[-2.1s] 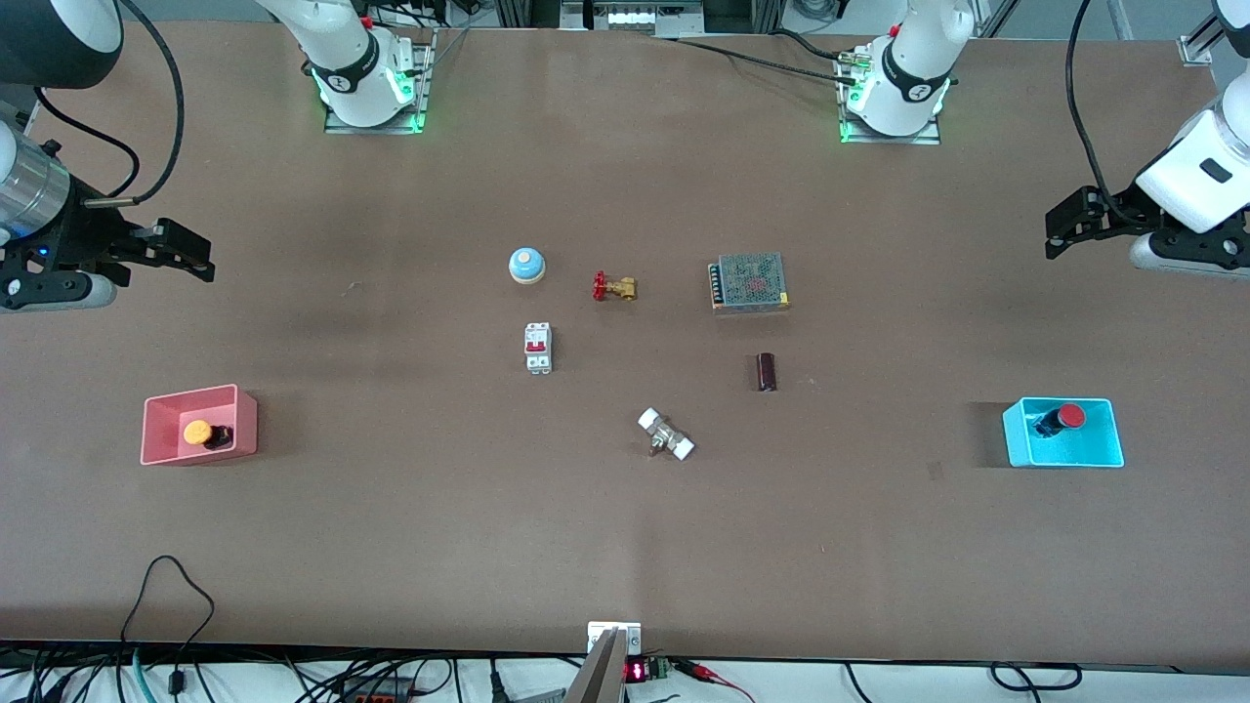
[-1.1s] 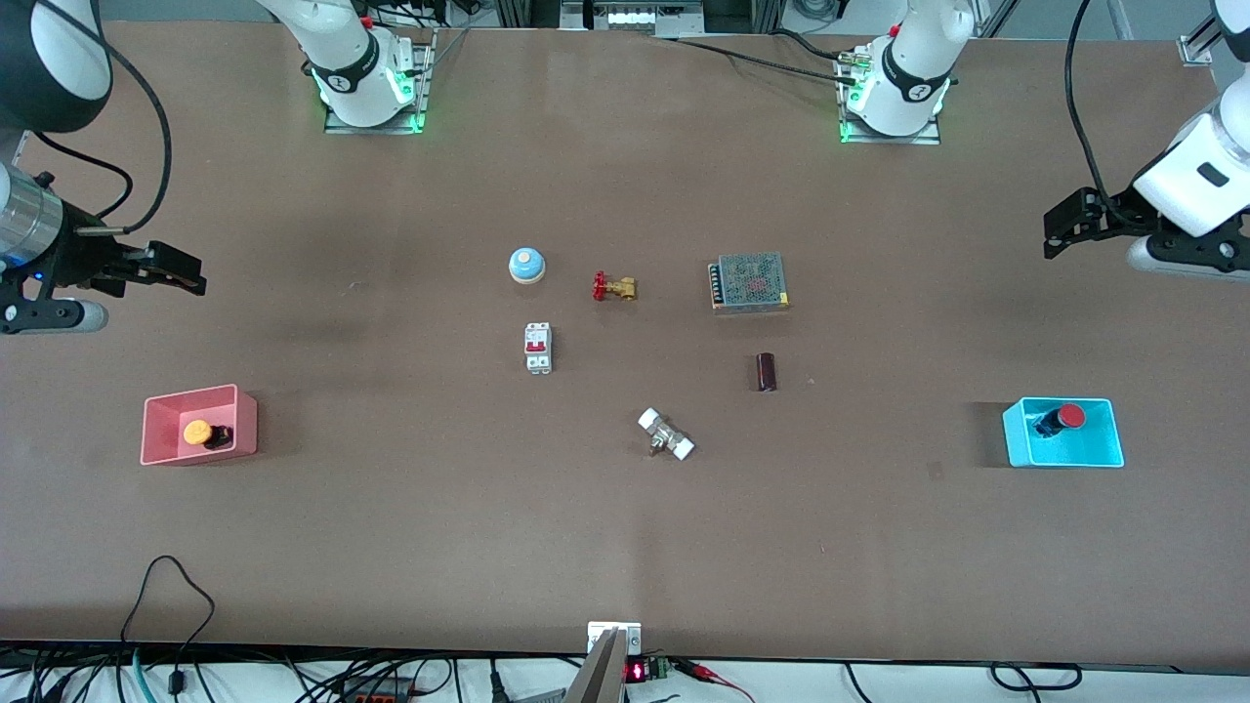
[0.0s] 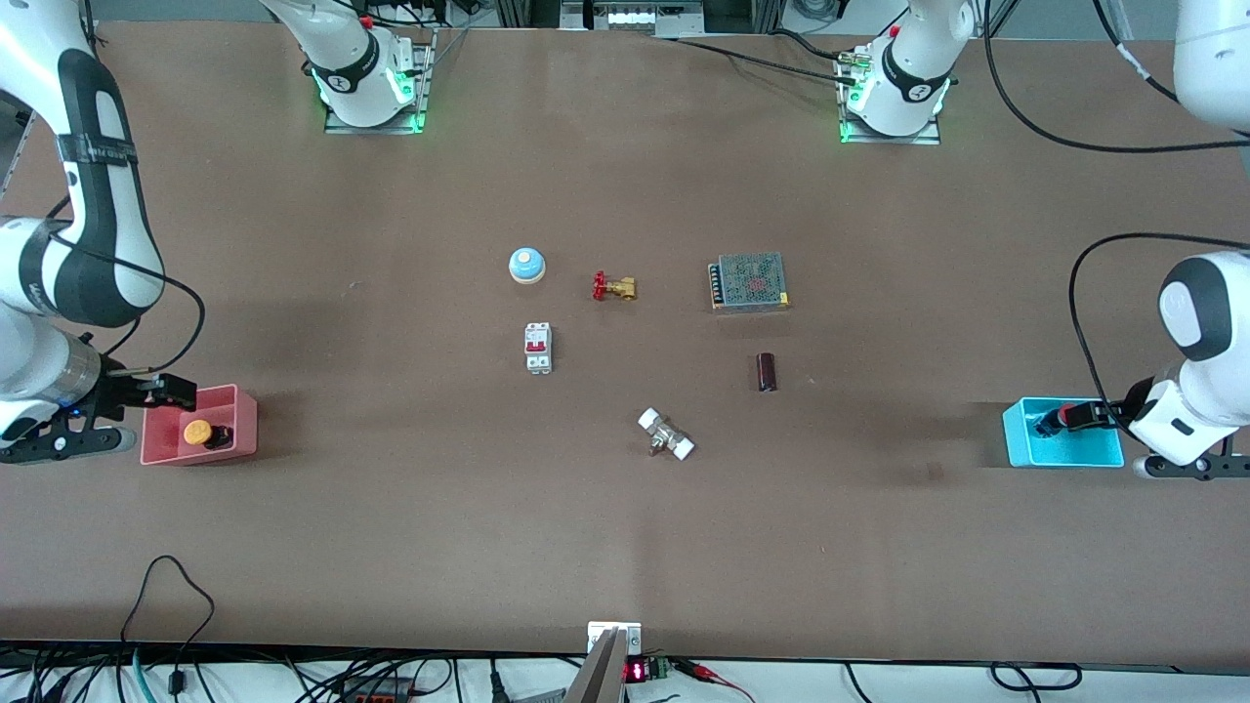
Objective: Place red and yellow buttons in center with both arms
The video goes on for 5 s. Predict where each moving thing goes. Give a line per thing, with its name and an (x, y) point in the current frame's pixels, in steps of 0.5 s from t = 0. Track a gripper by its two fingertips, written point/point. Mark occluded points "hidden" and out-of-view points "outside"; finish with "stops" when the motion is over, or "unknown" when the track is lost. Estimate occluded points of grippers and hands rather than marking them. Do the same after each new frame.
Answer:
red push button: (1060, 420) (1060, 420) (1060, 420) (1060, 420) (1037, 413) (981, 397) (925, 380) (892, 369) stops
robot's left gripper: (1070, 428)/(1133, 427) (1042, 428)/(1096, 427) (1038, 423)/(1084, 423) (1049, 426)/(1076, 427) (1056, 433)/(1083, 433) (1018, 404)/(1049, 410) (895, 378)/(922, 384) (876, 370)/(901, 376) stops
robot's right gripper: (124, 416)/(190, 408) (140, 433)/(203, 425) (153, 437)/(214, 428) (160, 439)/(220, 427) (166, 441)/(225, 429) (165, 440)/(224, 429) (170, 443)/(228, 431) (173, 445)/(231, 434) (182, 446)/(225, 436) (193, 445)/(218, 440) (191, 445)/(214, 439)

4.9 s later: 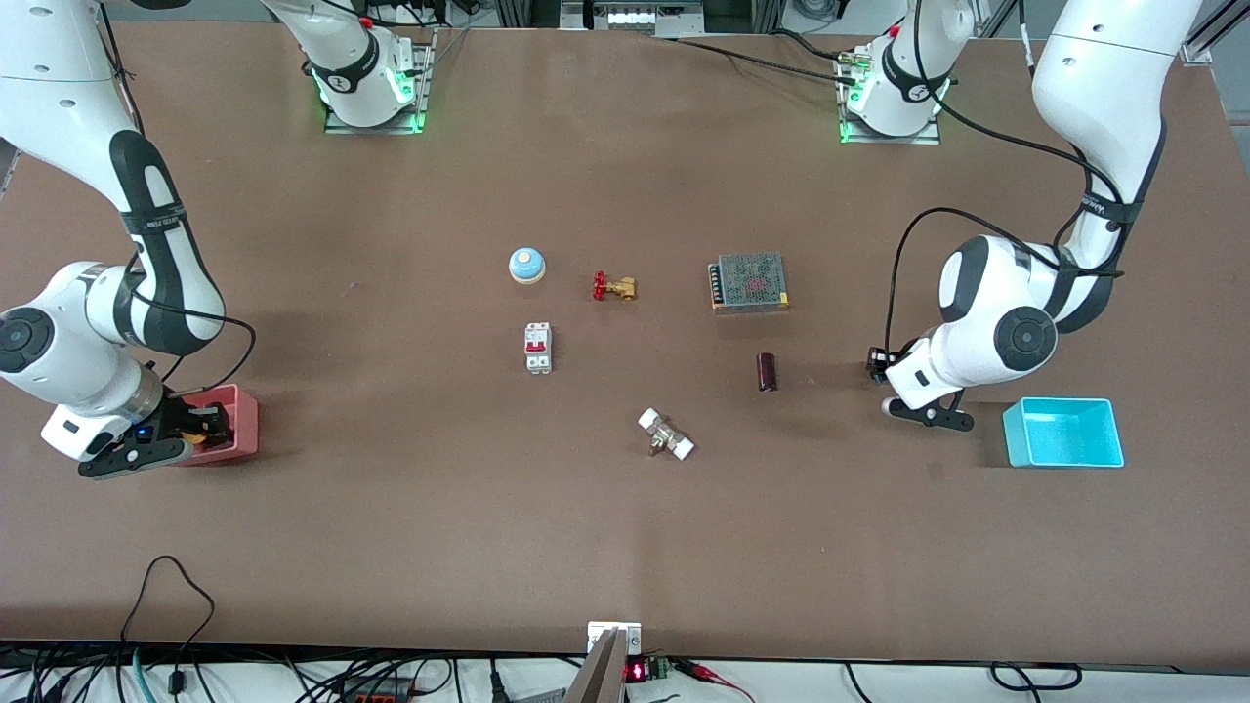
yellow push button: (207, 434) (197, 385) (318, 357) (412, 353) (437, 353) stops
robot's left gripper: (872, 369)/(897, 375) (872, 369)/(897, 374) (871, 367)/(895, 372) (869, 366)/(895, 371) (870, 359)/(920, 370) (913, 374)/(971, 384) (999, 383)/(1067, 400) (1046, 323)/(1124, 339) (1086, 296)/(1166, 306) (1059, 265)/(1137, 277) (1062, 266)/(1140, 277)
robot's right gripper: (193, 445)/(216, 440) (183, 395)/(207, 388) (303, 369)/(327, 366) (397, 364)/(419, 362) (421, 366)/(442, 365) (422, 367)/(447, 365) (391, 378)/(446, 376) (261, 339)/(325, 335) (91, 266)/(163, 274) (106, 253)/(179, 260) (117, 240)/(190, 245)

